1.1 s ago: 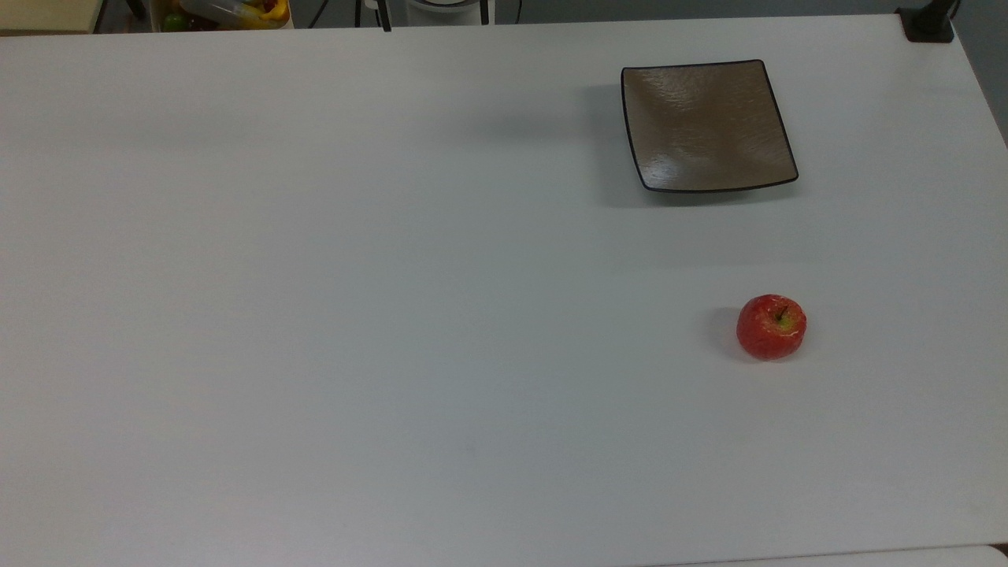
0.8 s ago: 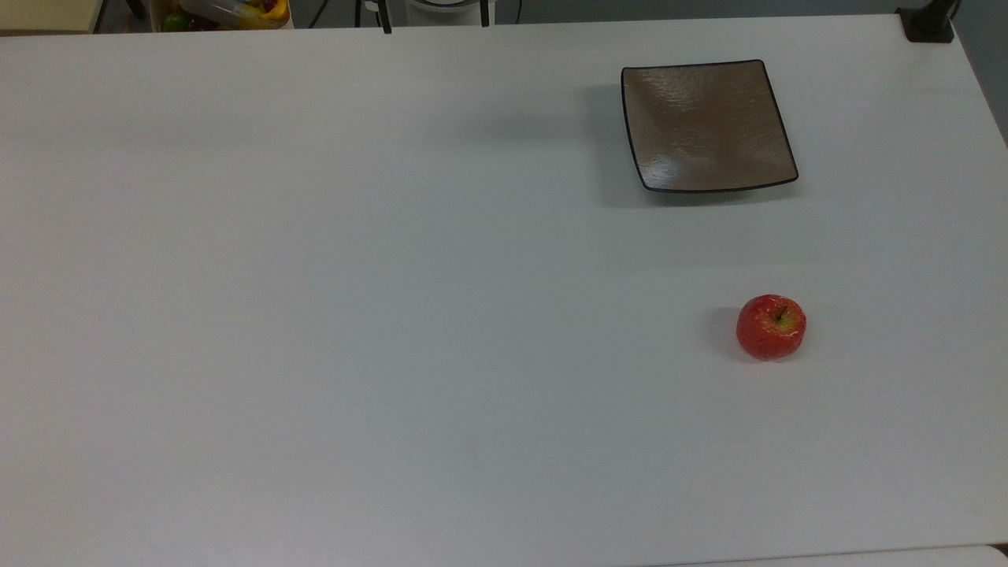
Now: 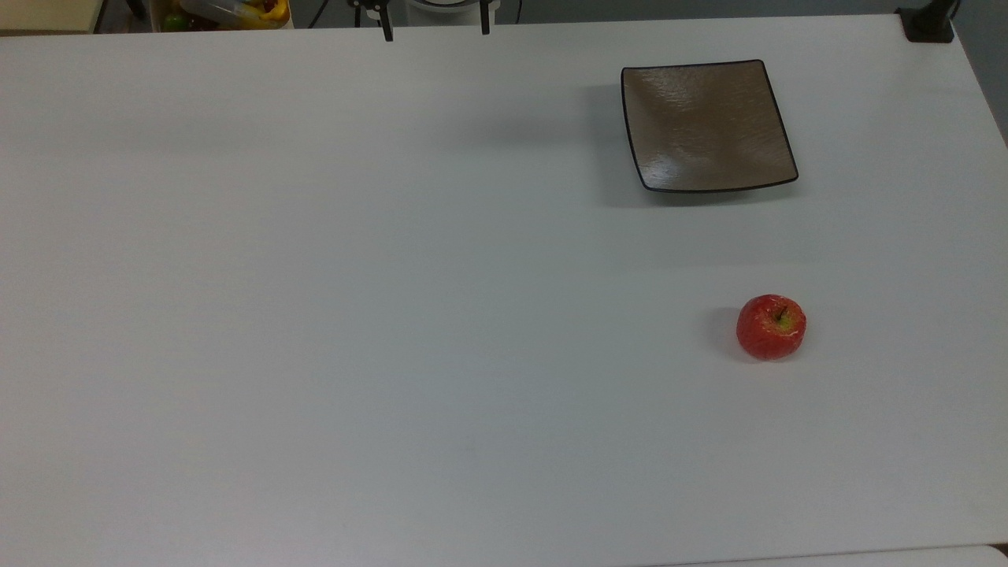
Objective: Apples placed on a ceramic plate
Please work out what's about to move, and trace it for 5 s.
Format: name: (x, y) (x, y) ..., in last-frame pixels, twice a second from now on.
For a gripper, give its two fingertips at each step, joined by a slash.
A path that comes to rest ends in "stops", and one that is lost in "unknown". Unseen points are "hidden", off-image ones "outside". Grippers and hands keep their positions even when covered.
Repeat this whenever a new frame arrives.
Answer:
red apple: (772, 326) (772, 326) (772, 326) (772, 326) (772, 326) (772, 326) (773, 326) (775, 327) (780, 329) (780, 304) (751, 216)
gripper: (394, 36)/(481, 30) (452, 66)/(538, 53) (568, 138)/(653, 119) (683, 222)/(766, 202) (734, 269)/(805, 246) (740, 316)/(807, 295) (752, 328)/(815, 304) (747, 337)/(805, 316) (752, 341)/(799, 325) (765, 328)/(816, 312) (722, 234)/(784, 224)

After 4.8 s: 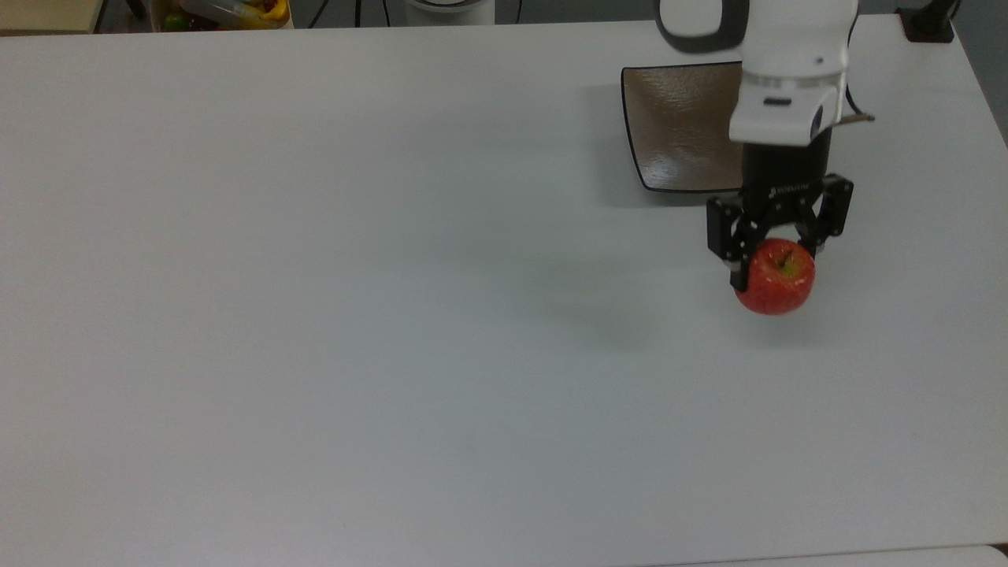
red apple: (775, 276) (722, 141) (684, 51) (683, 39) (708, 69) (712, 107) (703, 118) stops
gripper: (745, 288)/(802, 276) (683, 149)/(747, 143) (643, 49)/(703, 42) (653, 43)/(701, 30) (688, 83)/(728, 63) (692, 125)/(731, 103) (684, 135)/(732, 107) (684, 124)/(739, 99) (647, 60)/(719, 46) (512, 13)/(600, 13) (425, 19)/(513, 25)

